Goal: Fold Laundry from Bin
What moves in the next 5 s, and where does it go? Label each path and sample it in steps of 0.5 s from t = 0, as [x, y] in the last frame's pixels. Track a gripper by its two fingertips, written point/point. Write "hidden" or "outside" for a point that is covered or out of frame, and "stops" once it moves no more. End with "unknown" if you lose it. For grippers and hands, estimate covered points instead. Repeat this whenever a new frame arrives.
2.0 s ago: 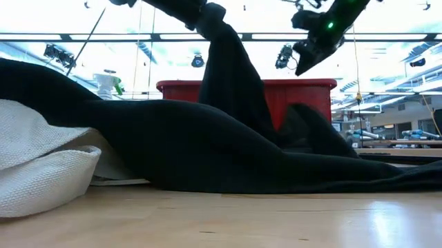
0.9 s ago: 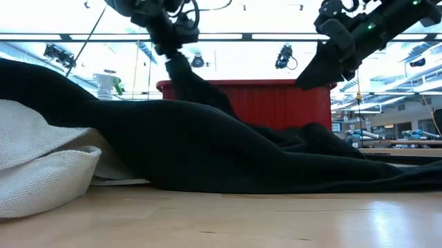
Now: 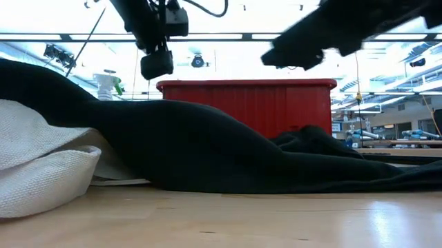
black garment: [206, 145] [206, 145] [202, 134] [199, 123] [240, 112] [323, 118] [348, 151] [342, 165] stops
white canvas tote bag: [52, 160] [52, 160] [58, 160] [65, 161] [71, 161] stops
robot's left gripper: [170, 60]/[172, 72] [158, 32]/[164, 38] outside outside outside [138, 2]/[144, 2] [167, 57]/[170, 64] [181, 105]/[182, 115] [191, 121]/[194, 125] [201, 124]/[201, 127] [195, 129]/[193, 142]
robot's right gripper: [267, 52]/[257, 64] [123, 60]/[131, 62] [77, 87]/[88, 79] [85, 95]/[87, 93] outside outside outside [421, 53]/[414, 50] [351, 107]/[352, 106] [322, 85]/[326, 84] [322, 84]/[326, 82]

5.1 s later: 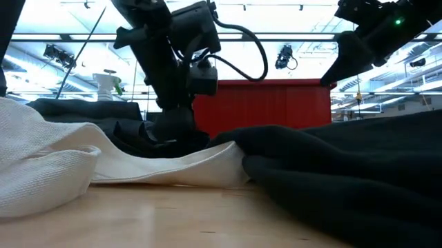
black garment: [342, 165] [334, 163] [323, 145] [313, 134] [305, 134] [298, 115] [302, 121] [307, 132] [307, 139] [305, 141] [304, 137]
robot's left gripper: [195, 126]/[194, 137] [195, 97]/[195, 97] [161, 3]/[162, 3] outside outside outside outside outside outside stops
robot's right gripper: [322, 84]/[326, 82] [322, 87]/[325, 85] [301, 114]/[303, 112] [278, 108]/[279, 106] [289, 123]/[288, 121] [298, 135]/[296, 133] [292, 163]/[290, 158] [283, 139]/[287, 131] [293, 123]/[292, 123] [432, 199]/[412, 194] outside

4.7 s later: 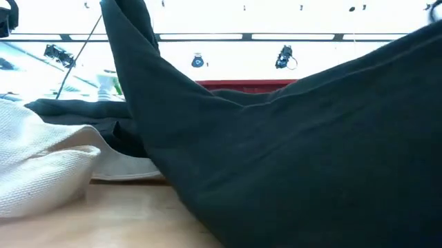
black garment: [304, 141] [304, 134] [304, 136] [304, 138] [304, 138] [304, 138] [304, 139] [304, 146] [297, 153] [286, 161] [275, 167]
robot's right gripper: outside outside [370, 118]/[376, 117] [357, 160]/[360, 158] [342, 154]/[343, 154] [358, 166]/[358, 166] [357, 139]/[357, 139] [342, 166]/[342, 166] [350, 149]/[351, 148] [317, 124]/[317, 125] outside/[434, 11]

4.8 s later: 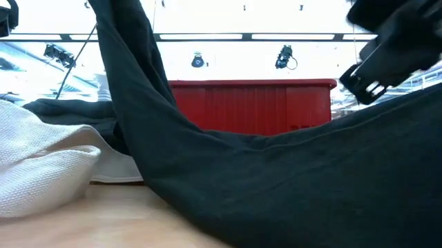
black garment: [280, 165] [269, 169] [258, 173] [262, 161] [286, 123] [311, 86] [296, 89] [294, 95] [303, 104] [314, 110] [317, 132]
white canvas tote bag: [68, 161] [68, 161] [68, 161] [69, 162] [72, 162] [75, 163] [76, 162] [77, 162] [78, 162] [83, 163] [84, 163]
robot's left gripper: outside outside outside outside outside outside outside outside outside outside [247, 17]/[248, 17]
robot's right gripper: [357, 76]/[356, 78] outside outside outside outside outside outside outside outside outside outside

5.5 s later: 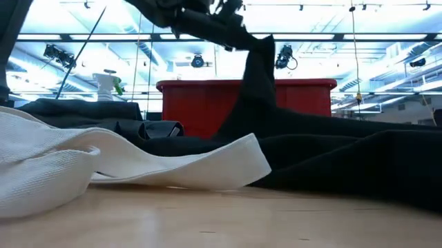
black garment: [318, 150] [318, 160] [318, 164] [318, 164] [318, 164] [318, 164] [318, 164] [318, 164] [304, 158] [297, 154] [293, 150]
folded dark gray garment: [83, 114] [83, 114] [83, 114] [83, 114] [83, 114] [83, 114] [83, 114] [83, 116] [84, 102] [83, 92] [82, 94]
robot's left gripper: [268, 46]/[268, 45] [276, 73]/[281, 73] [269, 2]/outside [197, 70]/[182, 60] [157, 127]/[149, 135] [170, 117]/[161, 127] [176, 138]/[163, 153] [170, 151]/[166, 155] [166, 94]/[166, 94] [159, 73]/[159, 73] [154, 80]/[154, 80]
robot's right gripper: outside outside outside outside outside/[310, 15] [248, 1]/[257, 16] outside/[261, 12] outside/[262, 13] outside/[274, 12] [391, 137]/[382, 141] outside

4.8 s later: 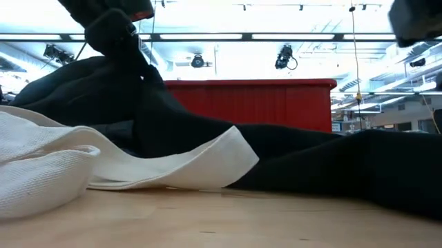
black garment: [297, 154] [287, 145] [287, 152] [287, 153] [287, 156] [287, 156] [287, 156] [280, 149] stops
folded dark gray garment: [82, 94] [82, 94] [79, 93] [76, 109] stops
robot's left gripper: [156, 80]/[156, 80] [153, 81]/[153, 81] [153, 79]/[152, 79] [159, 71]/[156, 74] [156, 45]/[141, 32] [181, 115]/[176, 114] [221, 114]/[212, 108] [244, 87]/[230, 77] [233, 97]/[214, 91] [241, 93]/[223, 87] [207, 78]/[188, 67]
robot's right gripper: outside outside outside outside outside [431, 66]/[422, 67] [420, 99]/[413, 99] [266, 78]/[271, 78] [241, 66]/[238, 59] [233, 104]/[227, 91] [264, 111]/[263, 111]

